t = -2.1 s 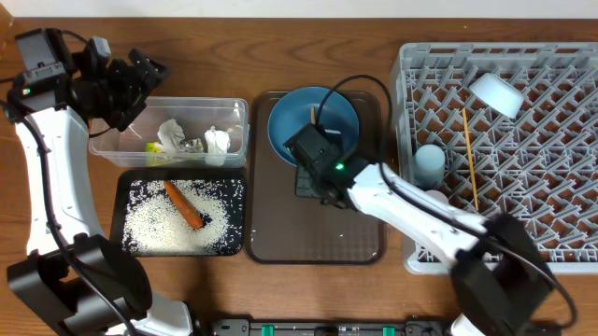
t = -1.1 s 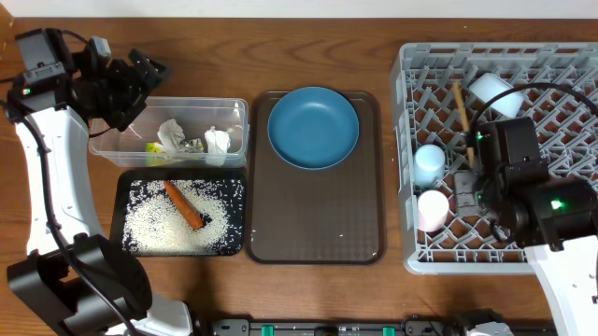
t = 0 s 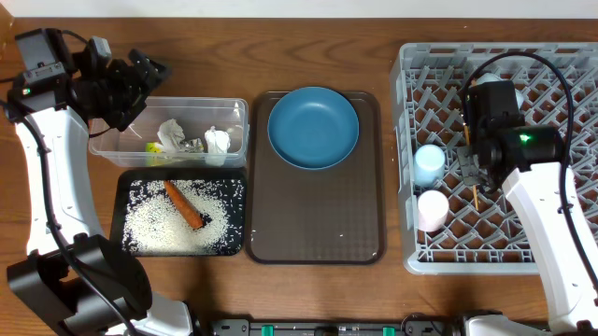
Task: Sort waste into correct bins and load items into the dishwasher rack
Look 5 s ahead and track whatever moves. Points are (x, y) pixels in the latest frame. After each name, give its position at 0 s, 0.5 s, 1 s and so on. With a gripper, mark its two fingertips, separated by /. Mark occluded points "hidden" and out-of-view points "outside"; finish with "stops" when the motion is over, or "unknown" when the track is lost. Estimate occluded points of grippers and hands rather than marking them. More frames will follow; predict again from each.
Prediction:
wooden chopstick: (469, 138) (472, 134) (462, 143) (454, 151) stops
right gripper: (468, 151)/(476, 150) (470, 147)/(477, 147) (466, 147)/(483, 147) (464, 147)/(485, 146) (446, 142)/(469, 131) (373, 138)/(402, 89) (299, 154)/(305, 114) (288, 151)/(298, 123) (278, 147)/(290, 133) (279, 147)/(287, 138) (282, 147)/(289, 140)

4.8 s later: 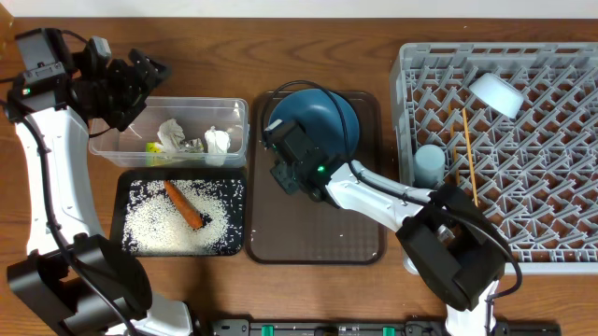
dark blue bowl: (314, 130) (326, 136) (419, 146) (512, 157) (549, 160) (507, 115) (494, 119) (491, 139) (508, 155) (517, 167) (518, 185)
right gripper: (279, 147)/(287, 139) (285, 148)/(292, 142) (378, 156)/(386, 154) (470, 165)/(479, 166) (510, 141)/(520, 139) (501, 87)/(507, 83) (502, 97)/(507, 92) (508, 123)/(513, 118) (534, 142)/(539, 136) (556, 153)/(560, 148) (568, 168)/(573, 161)

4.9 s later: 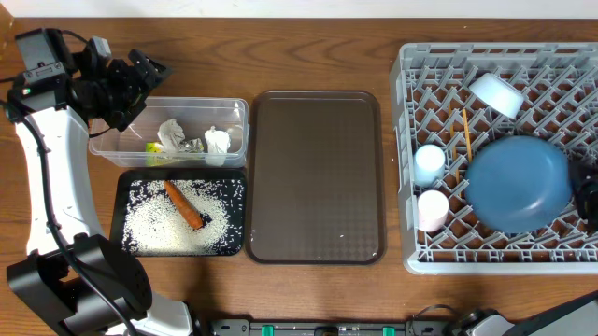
right gripper: (567, 167)/(571, 161) (574, 172)/(581, 161) (501, 126)/(563, 89) (460, 132)/(491, 121) (451, 133)/(476, 127) (451, 134)/(476, 127) (460, 140)/(491, 134) (498, 157)/(566, 155) (545, 215)/(596, 224) (551, 261)/(596, 273) (494, 233)/(565, 230)

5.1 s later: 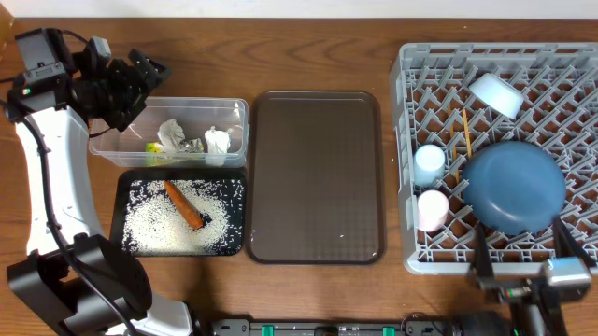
left gripper: (134, 51)/(167, 71) (134, 51)/(167, 71) (134, 51)/(167, 71) (134, 51)/(167, 71) (134, 51)/(167, 71) (134, 51)/(167, 71) (131, 50)/(165, 68) (147, 75)/(186, 96) (200, 143)/(250, 175) (208, 203)/(254, 235) (209, 217)/(252, 242)
right gripper: (479, 224)/(557, 217) (463, 212)/(532, 207) (446, 200)/(507, 197) (432, 191)/(488, 188) stops

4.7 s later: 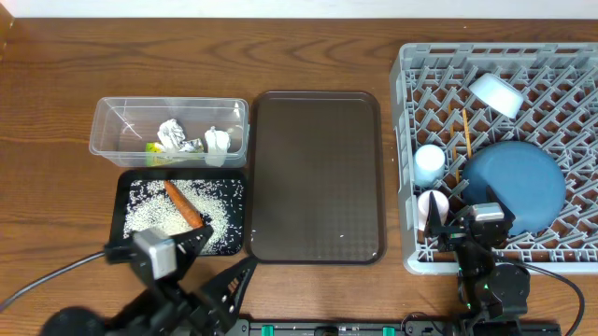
left gripper: (211, 228)/(255, 259) (208, 209)/(250, 231) (204, 190)/(246, 203) (188, 184)/(234, 190) (169, 185)/(222, 189) (177, 184)/(229, 194) (173, 186)/(225, 191) stops

